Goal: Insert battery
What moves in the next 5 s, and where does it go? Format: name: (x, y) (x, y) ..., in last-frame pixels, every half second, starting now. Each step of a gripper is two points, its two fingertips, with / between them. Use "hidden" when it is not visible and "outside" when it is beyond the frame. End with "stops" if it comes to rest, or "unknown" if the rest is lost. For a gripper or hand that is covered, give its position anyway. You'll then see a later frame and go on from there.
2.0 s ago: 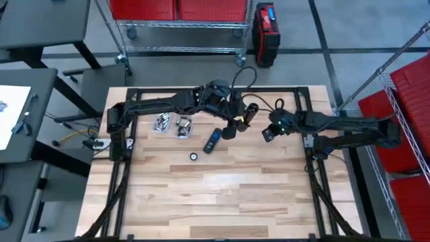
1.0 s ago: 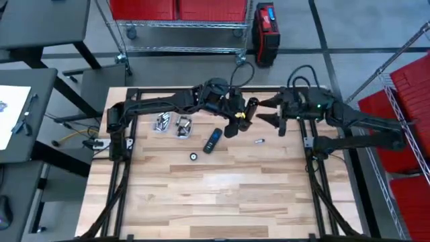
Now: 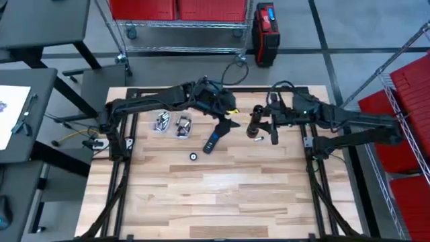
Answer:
black flashlight body: (255, 122) (249, 134) (245, 143) (248, 145) stops
left gripper: (241, 126)/(239, 110) (220, 124)/(218, 108) (220, 130)/(216, 114) (220, 131)/(216, 114) (215, 127)/(210, 110) (200, 117)/(195, 101) (183, 109)/(177, 93) (166, 110)/(160, 93) stops
right gripper: (252, 124)/(251, 114) (246, 138)/(246, 128) (241, 147)/(241, 136) (242, 148)/(243, 135) (240, 143)/(241, 129) (232, 138)/(233, 123) (217, 135)/(218, 120) (191, 145)/(193, 131) (192, 158)/(193, 146) (191, 159)/(192, 148) (191, 161)/(194, 152)

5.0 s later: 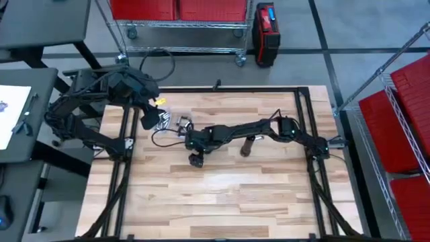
round black flashlight cap: (193, 157) (192, 152) (191, 148) (191, 137) (198, 106) (206, 86) (208, 87) (207, 93) stops
left gripper: (166, 112)/(159, 94) (167, 110)/(162, 92) (168, 108)/(164, 91) (170, 104)/(166, 87) (171, 96)/(169, 76) (191, 95)/(190, 74) (207, 99)/(207, 78) (212, 101)/(212, 82) (212, 101)/(212, 85) stops
right gripper: (191, 161)/(194, 152) (190, 156)/(193, 147) (188, 151)/(193, 143) (189, 140)/(193, 133) (196, 108)/(199, 101) (204, 89)/(205, 83) (206, 88)/(206, 83) (205, 94)/(205, 88) stops

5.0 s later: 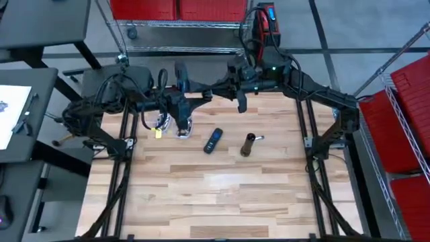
black flashlight body: (248, 145) (248, 145) (248, 145) (248, 145) (248, 145) (248, 145) (248, 145) (246, 145) (243, 144) (239, 135) (212, 148)
round black flashlight cap: (208, 95) (206, 93) (198, 89) (189, 87) (189, 91) (189, 91) (189, 92) (189, 91) (186, 94) (181, 103) (182, 129)
left gripper: (212, 99)/(212, 88) (210, 99)/(210, 86) (203, 96)/(202, 81) (194, 93)/(193, 80) (195, 98)/(193, 85) (195, 98)/(192, 85) (195, 98)/(192, 86) (194, 97)/(192, 85) (192, 100)/(189, 88) (185, 109)/(183, 97) (181, 134)/(187, 124)
right gripper: (206, 95)/(206, 89) (220, 92)/(220, 82) (242, 97)/(243, 86) (263, 116)/(267, 108) (263, 136)/(266, 129) (257, 152)/(258, 142) (248, 154)/(250, 141) (239, 154)/(243, 142) (236, 152)/(239, 142) (234, 149)/(239, 138) (215, 168)/(218, 156)

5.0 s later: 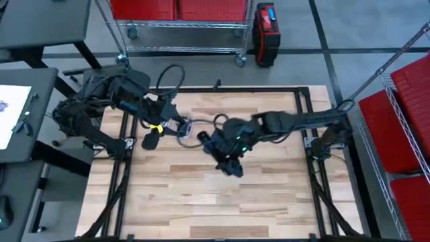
black flashlight body: (212, 148) (206, 155) (208, 155) (209, 155) (209, 155) (210, 155) (210, 155) (210, 155) (212, 155) stops
round black flashlight cap: (182, 129) (188, 145) (191, 147) (194, 148) (195, 147) (192, 142) (194, 147) (195, 148) (197, 149) stops
left gripper: (181, 134)/(187, 124) (187, 151)/(191, 140) (191, 153)/(195, 142) (194, 154)/(197, 143) (194, 153)/(198, 142) (193, 148)/(197, 136) (194, 153)/(198, 141) (195, 155)/(198, 143) (197, 156)/(200, 144) stops
right gripper: (215, 168)/(218, 156) (213, 173)/(217, 159) (217, 172)/(220, 159) (219, 172)/(222, 159) (220, 172)/(222, 159) (221, 173)/(223, 160) (221, 173)/(223, 160) (221, 175)/(223, 161) (222, 172)/(224, 159) (224, 170)/(226, 157) (224, 169)/(226, 156)

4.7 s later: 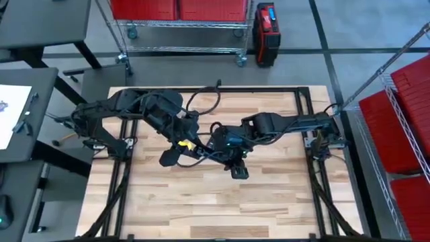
black flashlight body: (214, 155) (214, 153) (214, 152) (214, 151) (216, 150) (216, 150) (217, 149) (217, 149) (216, 149) (217, 147) (217, 145)
round black flashlight cap: (200, 151) (199, 147) (199, 144) (198, 142) (196, 139) (195, 138) (200, 140) stops
left gripper: (199, 157)/(203, 145) (199, 154)/(203, 142) (199, 151)/(202, 139) (199, 148)/(202, 136) (196, 146)/(200, 134) (195, 145)/(199, 134) (199, 147)/(203, 136) stops
right gripper: (224, 169)/(226, 157) (224, 168)/(226, 156) (224, 167)/(226, 155) (224, 166)/(227, 154) (224, 165)/(227, 153) (226, 166)/(228, 153) (226, 166)/(229, 152) (226, 165)/(229, 152) (225, 166)/(228, 153) (227, 163)/(229, 150) (228, 160)/(230, 147)

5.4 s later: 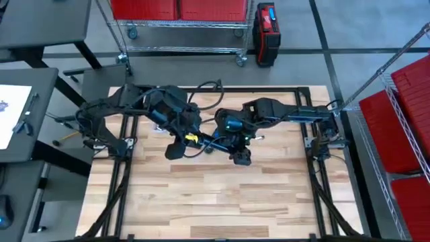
black flashlight body: (218, 143) (214, 140) (203, 139) (196, 152) (203, 157) (202, 166) stops
round black flashlight cap: (200, 138) (193, 130) (169, 106) (157, 105) (157, 110) (157, 111) (158, 114) (160, 118) (161, 120) hidden hidden
left gripper: (200, 146)/(203, 134) (194, 138)/(196, 125) (171, 112)/(172, 100) (161, 111)/(160, 100) (160, 116)/(159, 104) (160, 117)/(160, 106) (160, 120)/(161, 109) (161, 124)/(163, 113) (162, 128)/(165, 118) (163, 136)/(166, 124) (164, 143)/(168, 131)
right gripper: (229, 158)/(231, 145) (225, 155)/(227, 143) (208, 155)/(211, 143) (190, 165)/(194, 155) (196, 167)/(199, 157) (196, 173)/(199, 163) (196, 174)/(198, 162) (196, 175)/(197, 160) (199, 171)/(199, 154) (206, 159)/(206, 140) (214, 147)/(213, 126)

